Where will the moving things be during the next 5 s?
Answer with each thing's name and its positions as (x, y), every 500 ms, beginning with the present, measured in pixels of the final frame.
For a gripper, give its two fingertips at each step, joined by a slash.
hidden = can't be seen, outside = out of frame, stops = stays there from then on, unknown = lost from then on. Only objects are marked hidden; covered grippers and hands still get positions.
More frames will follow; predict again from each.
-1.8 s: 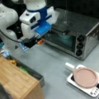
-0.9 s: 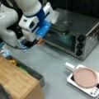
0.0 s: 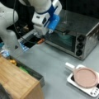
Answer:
oven door with glass window: (59, 39) (59, 39) (59, 39) (59, 39) (59, 39) (58, 39) (57, 40) (55, 41) (54, 43) (53, 45) (52, 46)
gripper: (50, 31)/(57, 21) (53, 26)/(59, 16) (56, 22)/(63, 13) (57, 24)/(63, 15) (57, 26)/(63, 17) (56, 29)/(62, 19) (55, 32)/(60, 22) (52, 36)/(58, 25) (50, 39)/(55, 28) (48, 42)/(53, 31) (48, 46)/(53, 35)

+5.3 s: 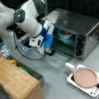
oven door with glass window: (52, 47) (51, 50) (50, 53) (50, 54) stops
gripper: (48, 49)/(53, 38) (46, 52)/(51, 41) (43, 55)/(49, 44) (42, 56)/(50, 47) (42, 56)/(50, 47) (42, 53)/(49, 45) (43, 53)/(49, 43) (44, 53)/(47, 42) (46, 53)/(47, 42) (48, 52)/(48, 41) (50, 51)/(49, 41)

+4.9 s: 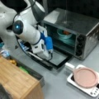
gripper: (50, 51)/(49, 41) (52, 50)/(50, 39) (53, 48)/(51, 37) (55, 46)/(53, 36) (56, 47)/(54, 36) (57, 47)/(54, 36) (57, 47)/(54, 36) (57, 46)/(54, 35) (58, 44)/(55, 33) (59, 45)/(56, 34) (59, 45)/(56, 34)

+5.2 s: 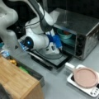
metal oven tray: (65, 38) (65, 38) (65, 38) (65, 38) (64, 39) (64, 39) (63, 40) (62, 41) (62, 41) (61, 42) (60, 43)
teal bowl: (65, 33) (65, 33) (64, 33) (64, 33) (64, 34) (63, 34) (62, 35) (61, 36) (60, 36) (59, 37) (59, 38)
orange toy carrot: (66, 32) (66, 32) (66, 33) (66, 33) (65, 33) (65, 34) (63, 35) (62, 36) (61, 36) (60, 37) (60, 38)
gripper: (59, 45)/(56, 34) (58, 43)/(56, 36) (58, 40)/(57, 39) (58, 40)/(57, 39) (57, 41)/(57, 39) (56, 41)/(56, 40) (55, 43)/(55, 41) (54, 43)/(54, 42) (54, 44)/(53, 42) (52, 45)/(52, 44) (52, 45)/(51, 44)

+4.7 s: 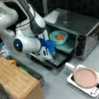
metal oven tray: (60, 43) (60, 43) (60, 43) (59, 44) (59, 44) (59, 45) (59, 46) stops
teal bowl: (59, 38) (58, 38) (58, 38) (57, 39) (57, 39) (56, 40) stops
orange toy carrot: (60, 37) (60, 38) (59, 38) (58, 39) (58, 39) (58, 40) (57, 42) (55, 44) stops
gripper: (52, 45)/(52, 44) (51, 46)/(51, 44) (51, 46)/(51, 45) (50, 47)/(50, 45) (50, 47)/(49, 46) (50, 48)/(50, 47) (52, 55)/(50, 47) (52, 57)/(50, 45) (52, 57)/(50, 45) (52, 57)/(50, 45) (53, 55)/(51, 44)

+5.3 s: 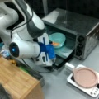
gripper: (53, 55)/(51, 43) (54, 54)/(52, 42) (54, 53)/(53, 41) (54, 52)/(54, 40) (53, 50)/(54, 38) (52, 47)/(54, 36) (51, 48)/(53, 37) (51, 49)/(53, 38) (52, 51)/(54, 41) stops

